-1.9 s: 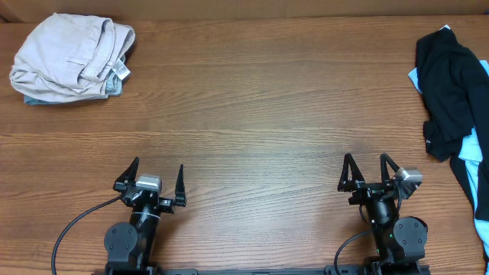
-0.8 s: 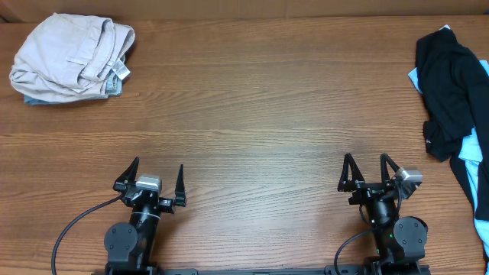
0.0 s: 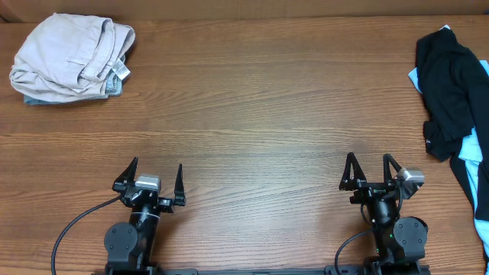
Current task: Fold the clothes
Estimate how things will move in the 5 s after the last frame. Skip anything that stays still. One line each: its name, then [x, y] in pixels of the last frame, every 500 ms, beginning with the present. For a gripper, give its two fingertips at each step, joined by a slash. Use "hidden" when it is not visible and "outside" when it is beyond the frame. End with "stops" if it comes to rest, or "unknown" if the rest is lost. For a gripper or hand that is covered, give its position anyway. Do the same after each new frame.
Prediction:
black t-shirt: [463, 98] [463, 98] [463, 98] [463, 98] [463, 98] [463, 98] [463, 98] [463, 98] [454, 92] [321, 126] [324, 129]
robot's left gripper: [138, 159]/[179, 165] [137, 159]/[179, 164] [132, 156]/[176, 162] [119, 124]/[167, 129] [134, 112]/[176, 114] [144, 108]/[183, 110] [145, 105]/[183, 107] [147, 99]/[181, 101] [125, 68]/[166, 69] [85, 74]/[131, 70] [133, 86]/[175, 92]
robot's right gripper: [351, 153]/[386, 155] [356, 150]/[392, 152] [359, 147]/[397, 146] [368, 107]/[417, 106] [345, 63]/[387, 67] [440, 94]/[464, 120] [452, 110]/[470, 135] [462, 120]/[462, 120] [407, 78]/[407, 78] [263, 108]/[273, 108] [297, 104]/[317, 110]

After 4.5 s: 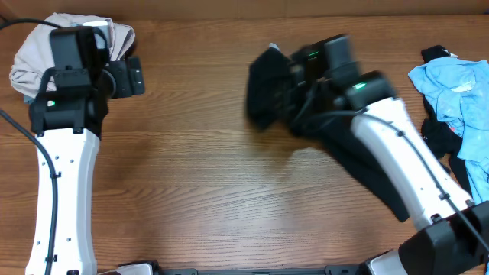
black t-shirt: [321, 126] [324, 129] [326, 132] [329, 134] [329, 134] [327, 134] [316, 134] [288, 134] [275, 134] [282, 134] [284, 134]
robot's left gripper: [85, 74]/[131, 70] [133, 86]/[175, 92] [222, 140]/[247, 157] [235, 146]/[250, 161] [241, 150]/[248, 157] [242, 145]/[242, 145] [250, 81]/[250, 81] [237, 44]/[238, 44] [219, 39]/[219, 39] stops
robot's right gripper: [263, 108]/[273, 108] [297, 104]/[317, 110] [355, 98]/[378, 111] [357, 99]/[380, 111] [358, 100]/[382, 112] [359, 100]/[382, 112] [351, 105]/[374, 115] [311, 113]/[336, 114] [278, 131]/[308, 133] [271, 178]/[299, 174] [272, 210]/[299, 203]

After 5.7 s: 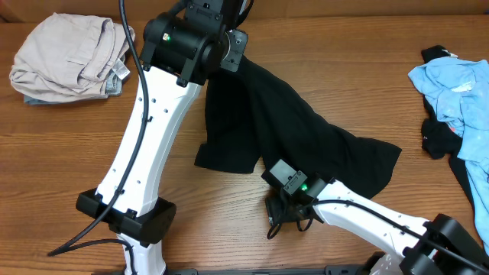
black t-shirt: [284, 134] [284, 135] [284, 136] [278, 133] [270, 128] [267, 125] [267, 124] [267, 124] [265, 124] [259, 128] [238, 145]
robot's left gripper: [219, 41]/[219, 41] [219, 42]/[219, 42] [217, 46]/[218, 46] [210, 47]/[211, 48] [197, 42]/[198, 42] [197, 36]/[197, 36] [196, 36]/[196, 36] [196, 36]/[196, 36] [187, 38]/[187, 39] [158, 39]/[158, 39] [53, 29]/[53, 29]
robot's right gripper: [272, 215]/[294, 211] [276, 215]/[289, 213] [287, 219]/[287, 219] [281, 195]/[281, 195] [295, 163]/[295, 163] [304, 152]/[304, 152] [303, 146]/[303, 146] [305, 144]/[305, 144] [311, 145]/[311, 145] [343, 119]/[343, 119] [485, 73]/[486, 73]

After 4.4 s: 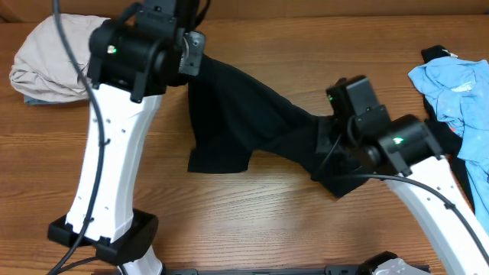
black t-shirt: [264, 125] [243, 142] [222, 159] [264, 168] [260, 136] [267, 119] [264, 124] stops
robot's left gripper: [169, 43]/[169, 43] [76, 23]/[77, 23] outside [36, 43]/[37, 43] [160, 3]/[160, 3] [185, 37]/[185, 37] [193, 79]/[195, 80] [179, 92]/[208, 99] [146, 100]/[194, 99] [185, 190]/[215, 185] [196, 218]/[218, 214]
robot's right gripper: [330, 129]/[331, 129] [460, 71]/[460, 71] outside [477, 92]/[478, 92] [394, 43]/[395, 43] [374, 64]/[374, 64] [370, 99]/[370, 99] [353, 93]/[387, 104] [385, 94]/[429, 112] [365, 128]/[402, 149] [362, 129]/[397, 149]

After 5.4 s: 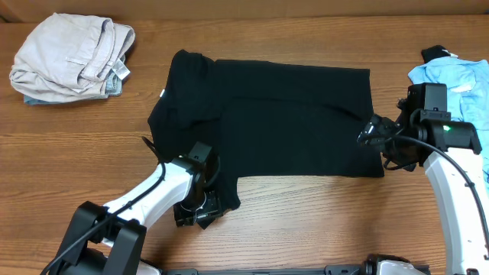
black t-shirt: [263, 127] [265, 123] [267, 120] [269, 116] [271, 113] [268, 111] [264, 106] [264, 106] [264, 106] [270, 110] [265, 111]
robot's left gripper: [193, 223]/[216, 218] [201, 213]/[201, 213] [183, 158]/[184, 158] [179, 152]/[179, 152] [168, 143]/[169, 143] [172, 108]/[172, 108] [166, 87]/[198, 86] [149, 70]/[189, 69] [146, 67]/[187, 69] [142, 77]/[183, 77] [140, 78]/[181, 80]
robot's right gripper: [360, 135]/[391, 152] [361, 145]/[386, 160] [352, 163]/[375, 180] [358, 172]/[367, 179] [366, 193]/[366, 193] [371, 153]/[371, 153] [349, 117]/[377, 134] [352, 125]/[382, 137] [362, 129]/[375, 134] [388, 144]/[389, 145] [344, 114]/[345, 115]

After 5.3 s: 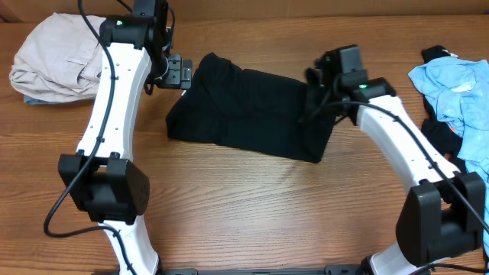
black t-shirt: [249, 110] [248, 110] [248, 110] [247, 111] [245, 112] [250, 114] [276, 117] [293, 119] [293, 119] [288, 118] [283, 118]
robot's left gripper: [145, 83]/[184, 85] [147, 80]/[185, 84] [171, 88]/[199, 97] [188, 98]/[203, 104] [187, 110]/[187, 110] [198, 95]/[198, 95] [282, 101]/[282, 102] [311, 102]/[337, 116] [284, 113]/[315, 132] [284, 132]/[307, 156] [235, 117]/[256, 143]
robot's right gripper: [304, 100]/[305, 100] [266, 106]/[299, 108] [305, 96]/[339, 104] [312, 96]/[343, 102] [323, 102]/[325, 103] [310, 124]/[310, 124] [311, 124]/[311, 124] [411, 73]/[419, 79] [417, 86]/[427, 94] stops

